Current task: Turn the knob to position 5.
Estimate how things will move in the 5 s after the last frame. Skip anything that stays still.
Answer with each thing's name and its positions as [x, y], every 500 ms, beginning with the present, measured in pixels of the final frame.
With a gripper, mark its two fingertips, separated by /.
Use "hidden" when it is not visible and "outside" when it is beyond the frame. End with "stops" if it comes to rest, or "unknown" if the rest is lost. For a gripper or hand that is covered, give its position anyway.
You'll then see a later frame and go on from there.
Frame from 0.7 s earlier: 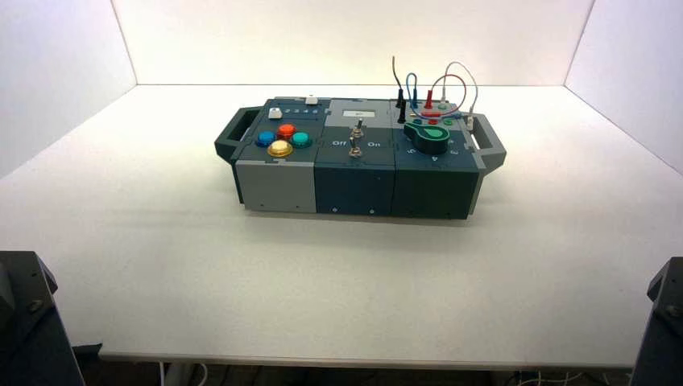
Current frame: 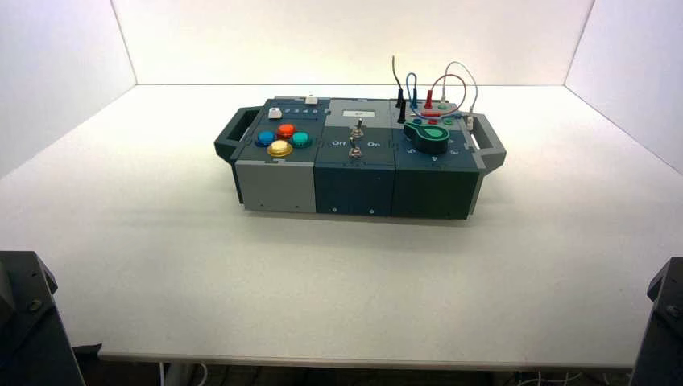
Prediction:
robot's left gripper: outside outside outside [147, 5]/[147, 5] [174, 13]/[174, 13] [181, 26]/[181, 26] [198, 14]/[198, 14] outside stops
robot's right gripper: outside outside outside outside [475, 33]/[475, 33] [448, 51]/[448, 51] [424, 80]/[424, 79] [418, 95]/[418, 95] [402, 119]/[402, 119] [394, 125]/[394, 125] [396, 135]/[396, 135]

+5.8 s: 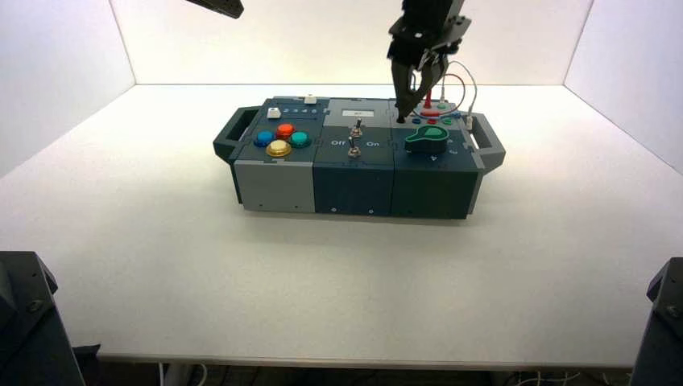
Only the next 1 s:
robot's right gripper: [394, 109]/[394, 109] [415, 95]/[415, 95] [429, 92]/[429, 92]

